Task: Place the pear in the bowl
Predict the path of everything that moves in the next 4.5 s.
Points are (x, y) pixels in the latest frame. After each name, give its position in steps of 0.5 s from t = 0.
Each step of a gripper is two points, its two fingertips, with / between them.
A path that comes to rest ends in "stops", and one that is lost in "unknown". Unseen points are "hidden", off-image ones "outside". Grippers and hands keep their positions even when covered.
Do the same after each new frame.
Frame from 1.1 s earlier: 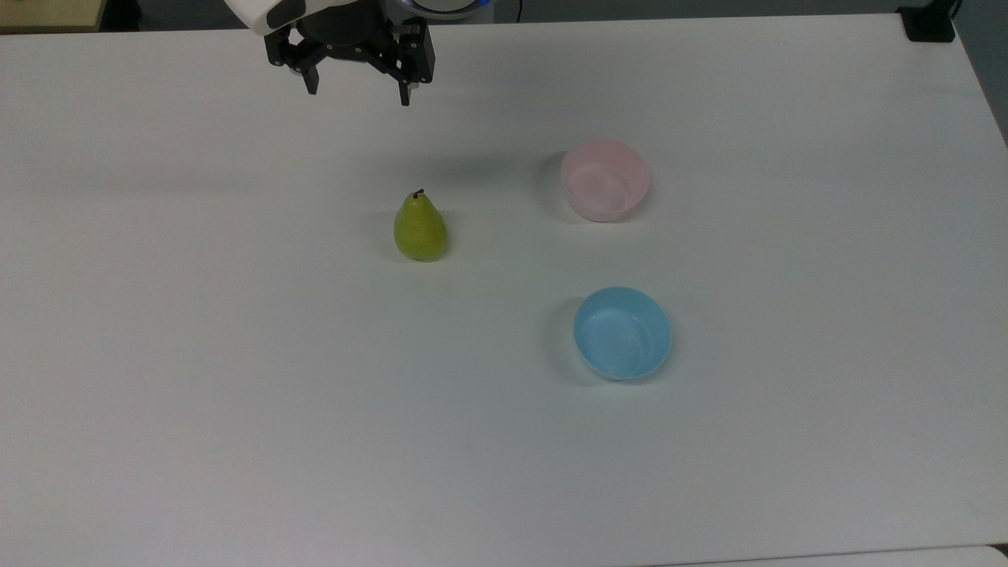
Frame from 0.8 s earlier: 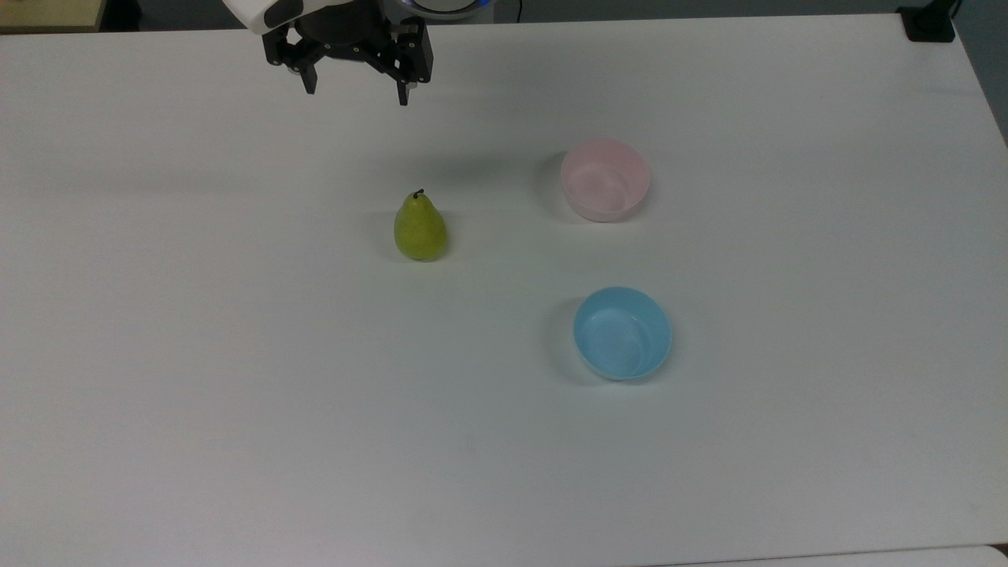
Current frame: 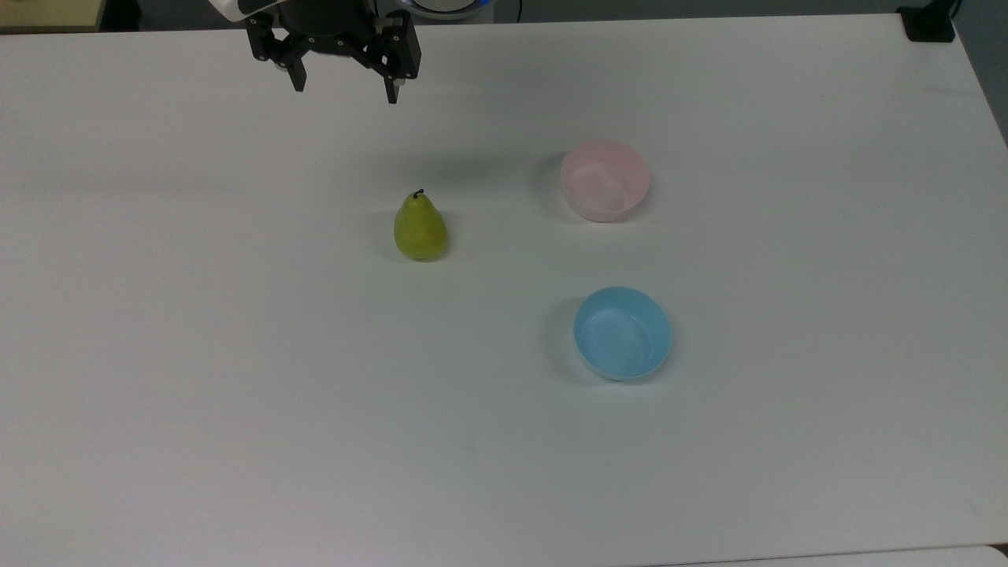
green pear: (421, 228) (421, 228) (421, 228) (425, 228) (420, 207) (464, 170) (558, 158) (607, 165) (601, 177) (597, 181)
gripper: (308, 85)/(391, 96) (333, 151)/(408, 149) (382, 201)/(449, 194) (400, 220)/(455, 214) (394, 212)/(441, 208) (407, 160)/(461, 155) (554, 145)/(604, 136) (587, 160)/(630, 150) (577, 171)/(625, 160) (569, 166)/(633, 154)

